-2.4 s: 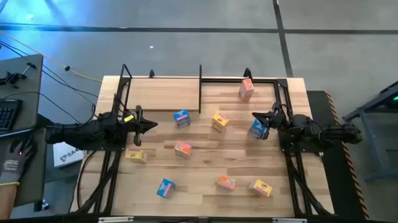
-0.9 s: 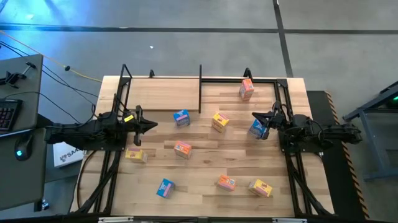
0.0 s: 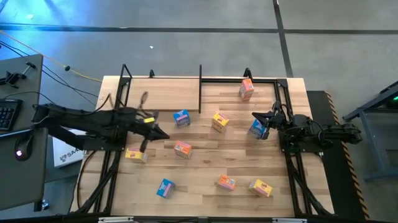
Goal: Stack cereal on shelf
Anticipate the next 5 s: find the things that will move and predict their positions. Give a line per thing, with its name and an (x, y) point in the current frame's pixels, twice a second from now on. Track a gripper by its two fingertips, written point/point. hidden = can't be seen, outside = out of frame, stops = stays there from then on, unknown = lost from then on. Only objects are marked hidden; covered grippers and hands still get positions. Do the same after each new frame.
orange cereal box: (183, 149) (183, 149) (183, 149) (183, 149) (183, 149) (183, 149) (183, 149) (183, 149) (182, 148) (176, 141) (159, 105)
robot's left gripper: (170, 138)/(170, 138) (180, 140)/(178, 147) (186, 141)/(183, 152) (184, 138)/(182, 149) (186, 139)/(183, 150) (186, 139)/(184, 150) (185, 141)/(183, 153) (186, 142)/(183, 154) (183, 143)/(181, 153) (176, 137)/(174, 145) (156, 99)/(156, 107)

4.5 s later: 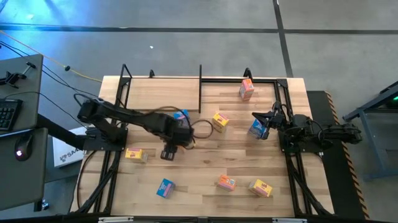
orange cereal box: (177, 143) (159, 107) (151, 81) (149, 79) stops
robot's left gripper: (177, 139)/(175, 146) (157, 102)/(157, 110) (148, 77)/(148, 84) (145, 76)/(146, 82) (146, 73)/(148, 80) (150, 76)/(152, 82) (149, 76)/(151, 82) (145, 73)/(148, 82) (144, 69)/(148, 78) (154, 87)/(154, 88) (148, 83)/(148, 83)

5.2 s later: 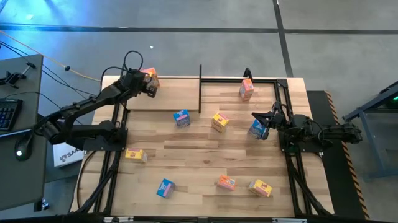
yellow cereal box: (220, 121) (220, 121) (220, 121) (220, 121) (220, 121) (220, 121) (220, 121) (220, 121) (220, 121) (218, 120) (206, 107)
robot's left gripper: (146, 82)/(146, 82) (145, 79)/(145, 79) (150, 79)/(150, 79) (168, 94)/(168, 94) (170, 102)/(170, 102) (169, 100)/(169, 100) (169, 100)/(169, 100) (169, 100)/(169, 100) (169, 99)/(169, 99) (167, 94)/(167, 94) (165, 93)/(165, 93)
robot's right gripper: (252, 113)/(252, 113) (252, 113)/(252, 113) (252, 113)/(252, 113) (252, 113)/(252, 113) (253, 115)/(253, 115) (248, 113)/(249, 110) (225, 119)/(231, 110) (214, 123)/(222, 113) (214, 125)/(220, 119) (215, 125)/(218, 120) (204, 106)/(206, 100)

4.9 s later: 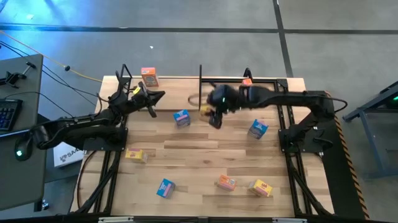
yellow cereal box: (208, 112) (191, 82) (180, 83) (178, 89) (177, 90) (177, 90) (177, 90) (177, 90) (177, 90) (176, 90) (172, 88)
robot's left gripper: (165, 92)/(165, 92) (165, 93)/(165, 93) (166, 95)/(166, 95) (167, 97)/(167, 97) (167, 97)/(167, 97) (168, 99)/(168, 99) (178, 99)/(178, 99) (189, 90)/(189, 90) (184, 88)/(184, 88) (179, 86)/(179, 86) (176, 95)/(176, 95)
robot's right gripper: (205, 112)/(208, 106) (188, 82)/(189, 76) (179, 85)/(180, 79) (177, 91)/(177, 85) (174, 92)/(175, 83) (187, 82)/(187, 80) (194, 83)/(194, 83) (215, 86)/(215, 86) (217, 88)/(217, 88) stops

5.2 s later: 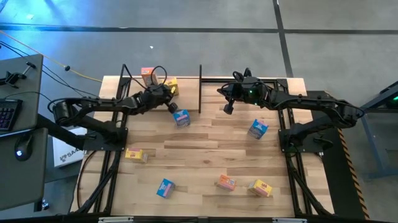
yellow cereal box: (171, 87) (170, 85) (168, 82) (168, 82) (166, 81) stops
robot's left gripper: (175, 93)/(175, 93) (173, 90)/(173, 90) (170, 87)/(170, 87) (177, 90)/(177, 90) (175, 84)/(175, 84) (169, 88)/(169, 88) (167, 85)/(167, 85) (169, 84)/(169, 84) (170, 84)/(170, 84) (173, 93)/(173, 93) (175, 110)/(178, 118)
robot's right gripper: (217, 90)/(217, 90) (217, 90)/(217, 90) (217, 90)/(217, 90) (217, 90)/(217, 90) (217, 90)/(217, 90) (217, 90)/(217, 90) (217, 90)/(217, 90) (217, 90)/(217, 90) (217, 90)/(217, 90) (216, 98)/(216, 98) (217, 105)/(217, 105)

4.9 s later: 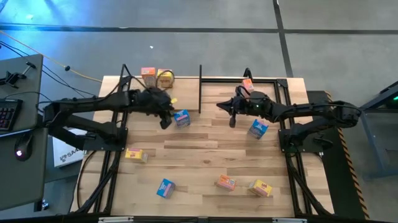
blue cereal box: (182, 119) (182, 119) (182, 119) (182, 115) (183, 101) (183, 90) (183, 82) stops
robot's left gripper: (174, 109)/(177, 115) (177, 110)/(181, 119) (177, 112)/(181, 121) (178, 111)/(180, 118) (178, 100)/(179, 108) (179, 77)/(180, 84) stops

